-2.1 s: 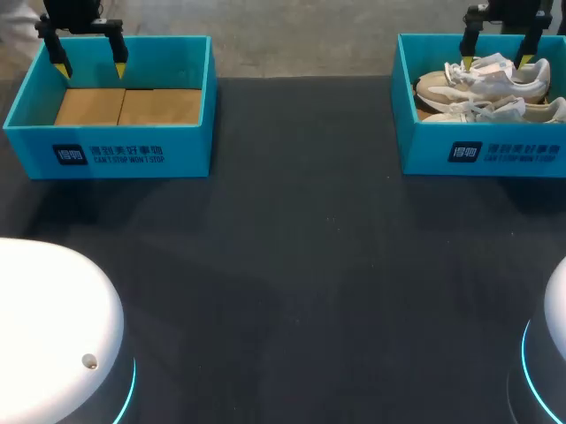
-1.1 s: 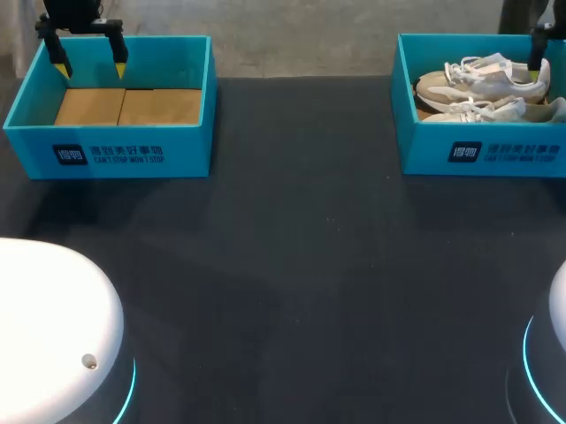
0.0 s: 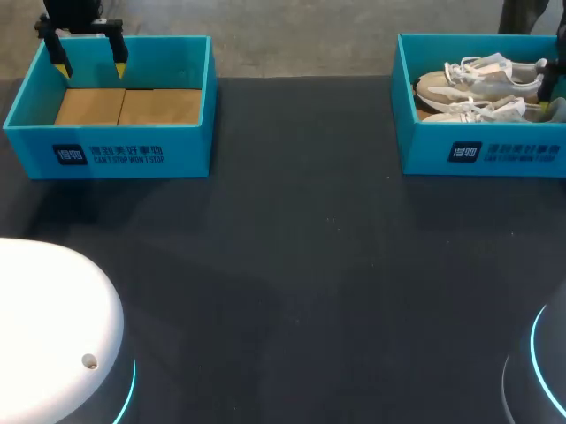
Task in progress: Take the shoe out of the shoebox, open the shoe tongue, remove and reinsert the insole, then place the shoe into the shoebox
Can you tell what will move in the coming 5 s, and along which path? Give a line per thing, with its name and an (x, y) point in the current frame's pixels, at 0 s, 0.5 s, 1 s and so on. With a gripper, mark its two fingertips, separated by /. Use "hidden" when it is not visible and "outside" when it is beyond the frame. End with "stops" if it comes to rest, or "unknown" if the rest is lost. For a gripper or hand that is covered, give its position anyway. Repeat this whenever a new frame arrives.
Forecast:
white sneaker: (496, 123) (496, 119) (495, 115) (496, 106) (505, 90) (504, 73) (501, 44) (497, 43) (494, 41) (486, 44) (460, 68)
robot's right gripper: (545, 111)/outside (543, 117)/outside (549, 122)/(564, 123) (557, 121)/(562, 121) outside outside outside outside outside outside (548, 76)/(554, 76)

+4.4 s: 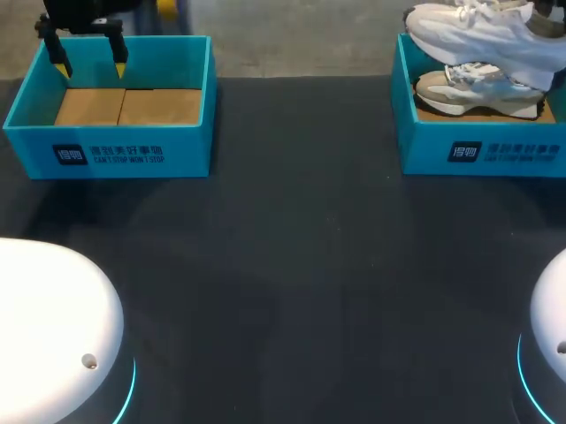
white sneaker: (491, 40) (465, 63) (431, 94) (393, 135) (360, 159) (340, 178) (323, 201) (325, 217) (325, 223) (324, 228) (324, 231)
robot's right gripper: outside (555, 71)/(561, 71) (519, 103)/(525, 102) (486, 141)/(492, 141) (451, 172)/(457, 172) (433, 190)/(438, 190) (407, 212)/(412, 212) (403, 231)/(408, 231) (397, 242)/(402, 242) (386, 239)/(408, 240) (366, 222)/(415, 221)

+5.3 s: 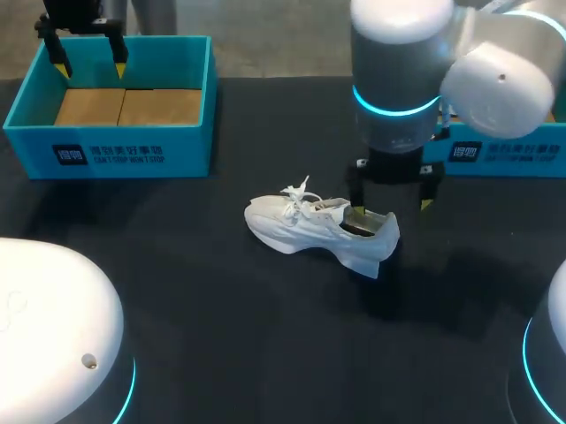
robot's right gripper: (365, 211)/(417, 206) (368, 205)/(418, 190) (370, 199)/(415, 180) (400, 194)/(427, 161) (428, 204)/(429, 163) (444, 211)/(421, 168) (464, 202)/(448, 160) (488, 224)/(478, 182) (485, 252)/(479, 210) (476, 266)/(468, 224) (476, 264)/(468, 223)

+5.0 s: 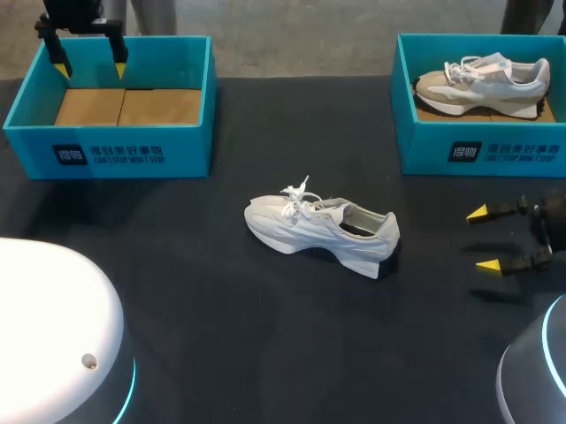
robot's right gripper: (476, 264)/(468, 223) (476, 264)/(468, 223) (476, 264)/(468, 223) (444, 263)/(444, 223) (419, 272)/(431, 234) (397, 267)/(416, 231) (378, 265)/(399, 230) (368, 261)/(387, 227) (361, 259)/(376, 231) (368, 261)/(378, 232) (380, 268)/(381, 237)

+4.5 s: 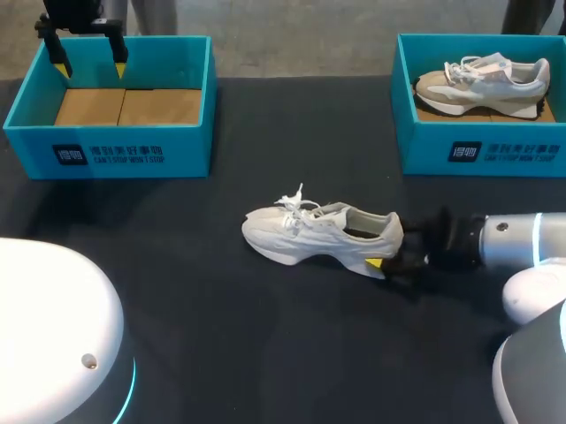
white sneaker: (323, 237) (324, 242) (325, 247) (326, 252) stops
robot's left gripper: (73, 74)/(119, 73) (73, 74)/(119, 73) (73, 74)/(119, 73) (73, 74)/(119, 73) (73, 74)/(119, 73) (82, 85)/(130, 81) (120, 109)/(170, 101) (175, 152)/(227, 149) (228, 163)/(278, 165) (276, 166)/(325, 173) (312, 187)/(359, 199)
robot's right gripper: (368, 261)/(378, 232) (380, 268)/(381, 237) stops

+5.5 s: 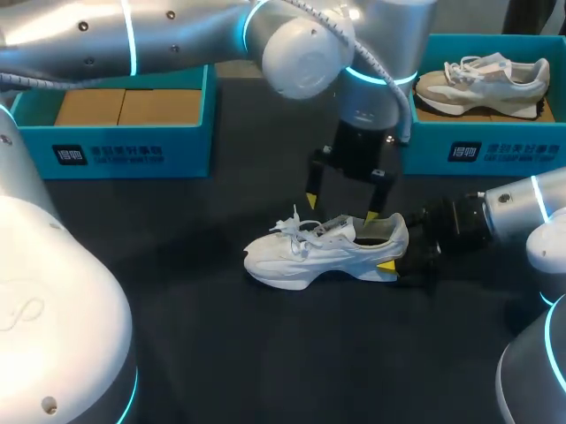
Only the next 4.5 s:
robot's left gripper: (317, 204)/(364, 217) (317, 220)/(362, 233) (308, 226)/(352, 238) (303, 223)/(343, 232) (326, 227)/(333, 229) (310, 222)/(312, 222) (274, 238)/(276, 238) (260, 252)/(270, 250) (240, 258)/(285, 250) (248, 230)/(295, 230)

